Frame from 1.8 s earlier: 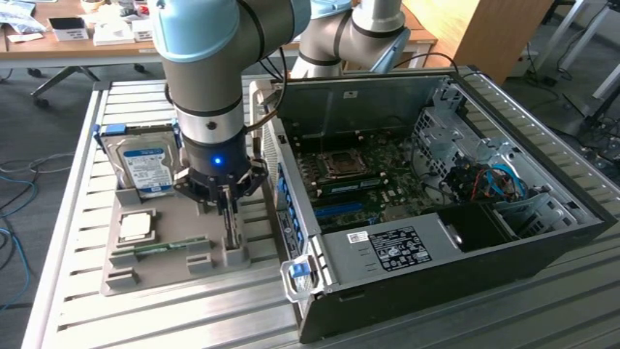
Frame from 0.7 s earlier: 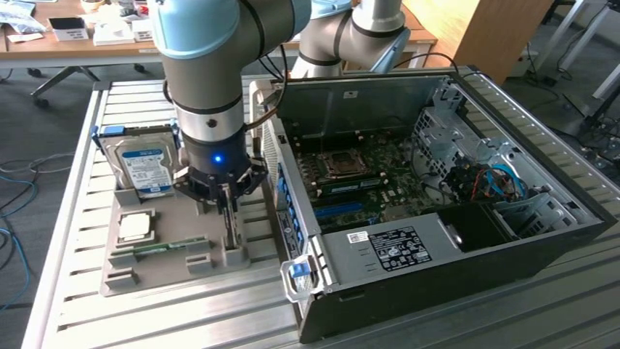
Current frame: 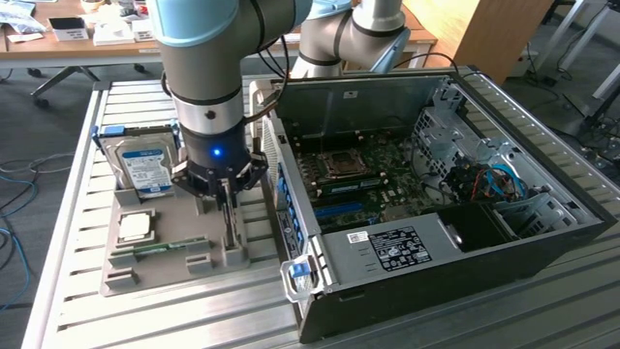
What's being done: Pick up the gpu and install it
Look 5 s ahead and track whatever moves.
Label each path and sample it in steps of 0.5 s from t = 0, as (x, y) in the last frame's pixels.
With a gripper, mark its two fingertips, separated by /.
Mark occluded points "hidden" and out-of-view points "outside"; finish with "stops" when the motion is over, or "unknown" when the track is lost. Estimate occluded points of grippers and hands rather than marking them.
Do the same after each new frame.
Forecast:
graphics card: (228, 209) (226, 204) (225, 198) (225, 193) (224, 187) (223, 182) (223, 176) (222, 171) (221, 166) stops
gripper: (233, 205)/(222, 207) (232, 200)/(221, 202) (232, 195)/(220, 197) (231, 189)/(219, 191) (230, 184)/(218, 186) (230, 179)/(218, 180) (229, 172)/(217, 174) (228, 167)/(216, 169) (228, 162)/(215, 163) stops

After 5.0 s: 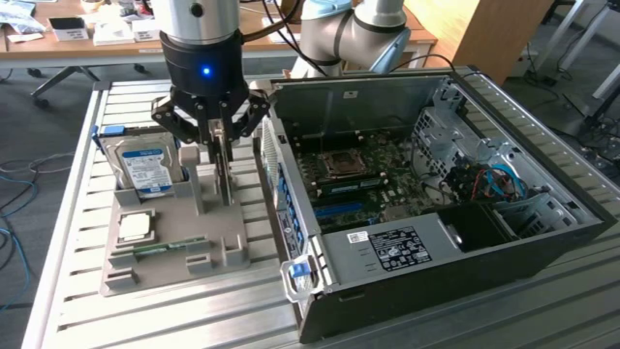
graphics card: (221, 163) (220, 159) (220, 154) (219, 150) (219, 145) (219, 138) (218, 132) (217, 128) (217, 127) (217, 125) (216, 119)
gripper: (228, 159)/(214, 161) (227, 159)/(214, 161) (227, 155)/(214, 156) (226, 149)/(213, 151) (226, 144)/(212, 145) (225, 137)/(211, 139) (224, 130)/(210, 132) (224, 127)/(209, 128) (224, 127)/(209, 128) (223, 125)/(209, 127) (223, 120)/(208, 122)

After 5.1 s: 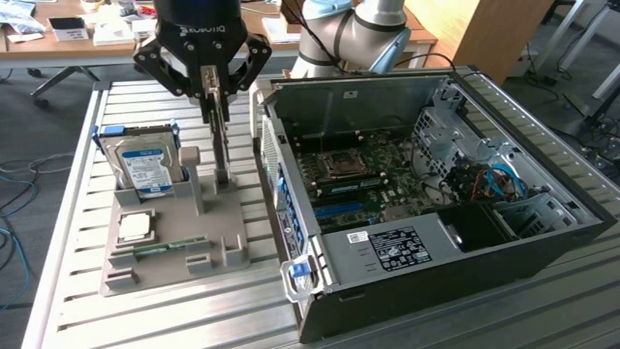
graphics card: (216, 117) (215, 114) (215, 111) (214, 108) (215, 106) (218, 105) (220, 105) (223, 105) (227, 104) (231, 104) (238, 104)
gripper: (223, 119)/(208, 120) (222, 113)/(207, 115) (221, 109)/(206, 111) (221, 109)/(206, 110) (223, 109)/(207, 110) (225, 108)/(210, 110) (227, 108)/(212, 110) (229, 108)/(214, 110) (232, 108)/(217, 109) (237, 107)/(222, 109) (243, 106)/(229, 108)

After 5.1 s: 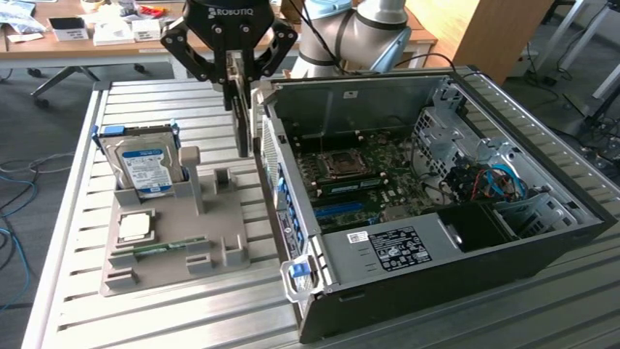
graphics card: (239, 104) (247, 103) (255, 103) (262, 102) (270, 101) (278, 101) (285, 100) (293, 100) (299, 99) (304, 99) (309, 99)
gripper: (245, 106)/(230, 108) (252, 105)/(237, 107) (259, 105)/(245, 106) (266, 104)/(252, 105) (273, 103)/(259, 104) (281, 102)/(267, 103) (287, 101)/(273, 102) (293, 100)/(280, 102) (299, 100)/(286, 101) (303, 99)/(290, 101) (307, 99)/(294, 100)

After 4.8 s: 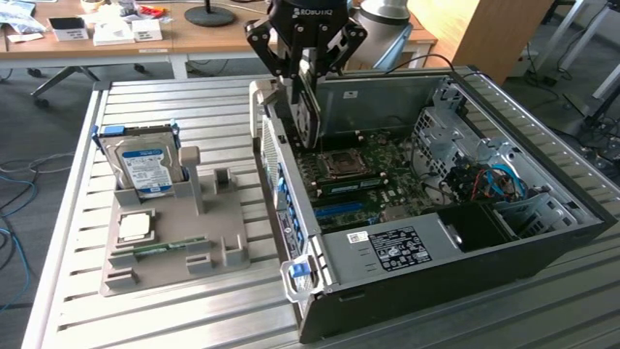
graphics card: (307, 99) (311, 98) (315, 98) (320, 98) (325, 97) (330, 97) (337, 96) (344, 96) (351, 95) (357, 95) (364, 94)
gripper: (306, 99)/(293, 100) (310, 99)/(296, 100) (314, 98)/(301, 99) (319, 98)/(306, 99) (324, 97)/(311, 98) (329, 97)/(316, 98) (335, 96)/(322, 97) (341, 95)/(329, 96) (348, 95)/(336, 96) (355, 94)/(343, 95) (362, 93)/(350, 94)

